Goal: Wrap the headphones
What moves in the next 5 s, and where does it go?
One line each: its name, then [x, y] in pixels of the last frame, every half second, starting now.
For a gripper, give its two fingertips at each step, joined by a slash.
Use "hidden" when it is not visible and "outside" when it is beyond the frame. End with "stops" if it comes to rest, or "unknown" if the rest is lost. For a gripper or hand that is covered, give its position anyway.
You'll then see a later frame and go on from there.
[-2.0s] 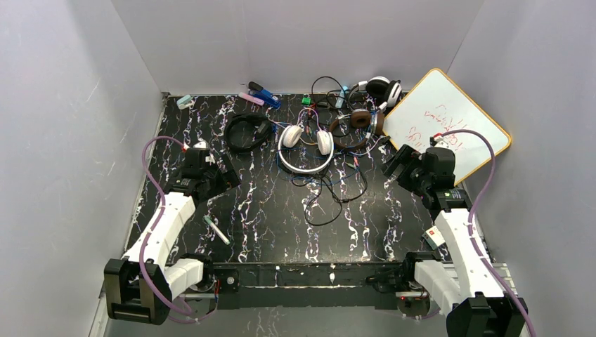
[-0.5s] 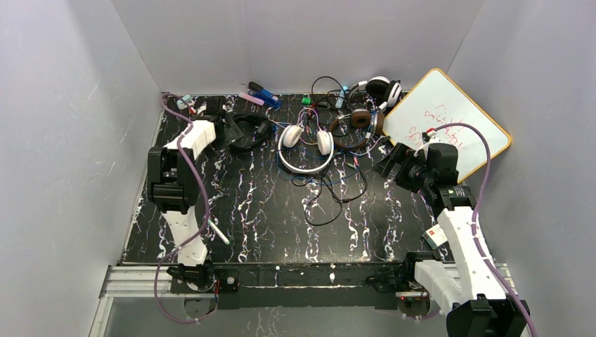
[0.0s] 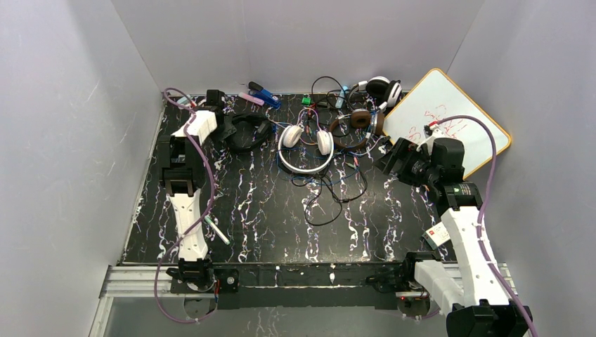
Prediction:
black headphones with cable: [248, 132] [229, 130] [219, 112] [209, 79] [177, 26] [152, 8] [156, 14] [201, 41] [165, 13] [128, 5] [130, 4]
robot's left gripper: [225, 142]/[231, 137] [213, 154]/[214, 154] [187, 129]/[188, 128] [189, 93]/[190, 92] [145, 10]/[145, 9] outside outside [198, 76]/[198, 76] [118, 10]/[119, 9] outside outside
robot's right gripper: [374, 162]/[394, 171] [370, 165]/[389, 173] [335, 172]/[352, 172] [304, 180]/[322, 173] [304, 165]/[322, 153] [297, 165]/[314, 153] [305, 154]/[308, 153] [309, 105]/[324, 95] [310, 188]/[326, 171] [293, 188]/[301, 166] [284, 193]/[288, 177]

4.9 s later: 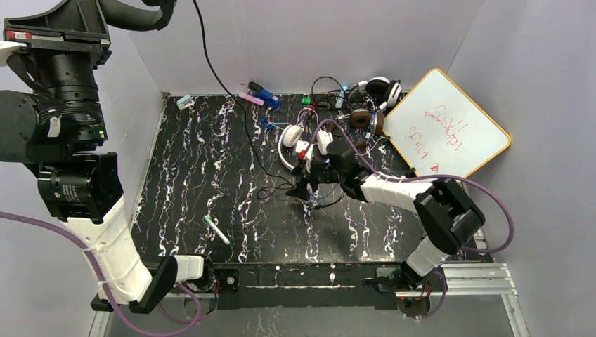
black headphones with cable: [127, 3] [151, 15] [160, 27] [157, 30] [178, 96] [182, 147] [194, 172] stops
blue wired earbuds: [295, 161] [300, 131] [303, 121] [303, 122] [299, 127] [294, 141] stops
robot's left gripper: outside [107, 12]/[107, 11] [150, 55]/[150, 54] [139, 49]/[139, 48] [162, 112]/[163, 111] [164, 173]/[164, 172] [175, 197]/[184, 174] [213, 141]/[228, 130] [271, 142]/[281, 146] [300, 135]/[309, 140] [307, 130]/[307, 130]
robot's right gripper: [285, 193]/[290, 174] [279, 144]/[279, 144] outside outside [325, 60]/[325, 60] [318, 103]/[318, 103] [306, 121]/[306, 121] [299, 108]/[300, 108] [299, 109]/[299, 109] [299, 109]/[299, 109] [297, 111]/[307, 109]

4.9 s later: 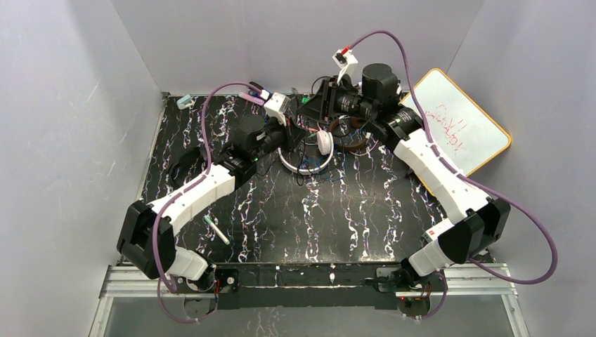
robot's left gripper: [307, 131]/[307, 131] [304, 120]/[304, 120] [302, 115]/[302, 115] [301, 89]/[301, 89] [260, 22]/[260, 22] [228, 16]/[228, 16] [213, 9]/[213, 9] [208, 8]/[208, 8] [205, 10]/[205, 10] [160, 63]/[160, 63] [184, 123]/[204, 104]
robot's right gripper: [297, 110]/[304, 108] [312, 140]/[320, 135] [299, 139]/[305, 133] [291, 148]/[295, 144] [302, 175]/[306, 172] [308, 177]/[318, 169] [295, 163]/[307, 150] [278, 135]/[287, 118] [266, 129]/[266, 129] [278, 134]/[278, 134] [272, 125]/[272, 125]

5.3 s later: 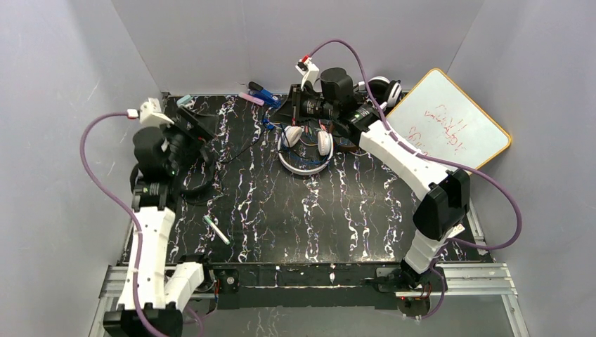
black headphones with cable: [194, 172] [194, 172] [194, 172] [194, 172] [195, 172] [203, 175] [213, 180] stops
blue wired earbuds: [292, 145] [292, 145] [292, 145] [292, 145] [294, 147] [296, 149] [296, 150] [296, 152] [296, 152] [298, 156] [303, 168]
robot's left gripper: [201, 128]/[216, 116] [272, 142]/[278, 144] [277, 135]/[282, 138] [281, 133]/[288, 137] [291, 154]/[294, 155] [288, 184]/[290, 184] [291, 160]/[310, 167] [311, 143]/[328, 151] [312, 133]/[322, 136] [325, 137]/[325, 137] [312, 156]/[312, 156]
robot's right gripper: [271, 118]/[271, 118] [271, 117]/[271, 117] [270, 117]/[271, 117] [270, 117]/[270, 117] [274, 92]/[275, 92] [316, 31]/[316, 31] [318, 32]/[318, 32] [317, 33]/[317, 33] [316, 36]/[316, 36] [313, 38]/[313, 38] [247, 72]/[251, 73]

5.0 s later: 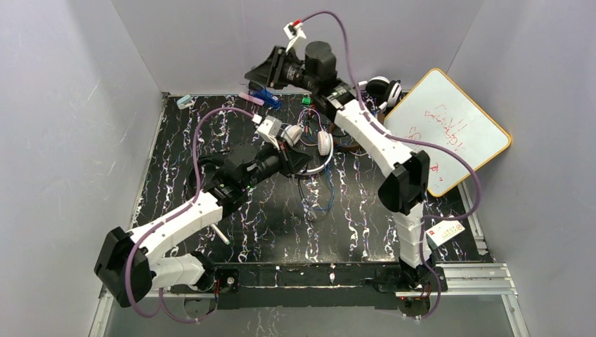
white headphones: [305, 149] [305, 149] [305, 149] [305, 149] [305, 149] [329, 154] [359, 160] [369, 161] [372, 159] stops
blue wired earbuds: [303, 168] [295, 169] [286, 168] [286, 168] [286, 168] [307, 170] [336, 173] [343, 179] [343, 186] [344, 189] [356, 191]
robot's left gripper: [312, 156]/[312, 156] [287, 131]/[287, 131] [268, 102]/[268, 102] [257, 87]/[257, 87] [249, 89]/[249, 89] [249, 97]/[249, 97] [244, 103]/[244, 103] [256, 113]/[256, 113] [249, 115]/[249, 115] [230, 114]/[230, 114] [232, 114]/[232, 114]
robot's right gripper: [247, 73]/[251, 73] [293, 99]/[310, 99] [303, 167]/[314, 153] [301, 166]/[320, 161] [321, 173]/[340, 178] [330, 172]/[330, 172] [415, 121]/[426, 134] [355, 138]/[376, 144] [302, 182]/[307, 181] [299, 171]/[299, 171] [369, 171]/[369, 171]

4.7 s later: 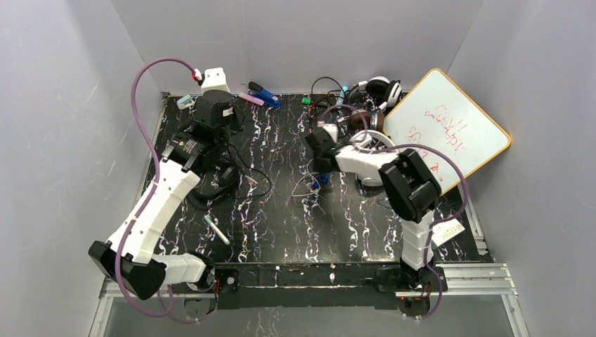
black headphones with cable: [214, 182] [214, 182] [214, 182] [214, 182] [214, 182] [214, 182] [214, 181] [225, 175] [275, 188] stops
blue wired earbuds: [345, 189] [367, 194] stops
robot's left gripper: [231, 115]/[231, 115] [237, 116]/[237, 116] [249, 125]/[249, 125] [276, 147]/[282, 146] [221, 155]/[248, 150] [184, 193]/[199, 172] [196, 193]/[201, 184] [210, 193]/[210, 192] [248, 198]/[263, 184] [239, 183]/[263, 181] [249, 193]/[259, 193]
robot's right gripper: [321, 167]/[321, 167] [385, 159]/[385, 159] [336, 159]/[336, 159] [332, 175]/[332, 175] [326, 171]/[330, 171] [323, 172]/[327, 171] [326, 171]/[330, 170] [326, 171]/[330, 170] [321, 172]/[324, 171] [321, 170]/[325, 170] [323, 168]/[327, 167]

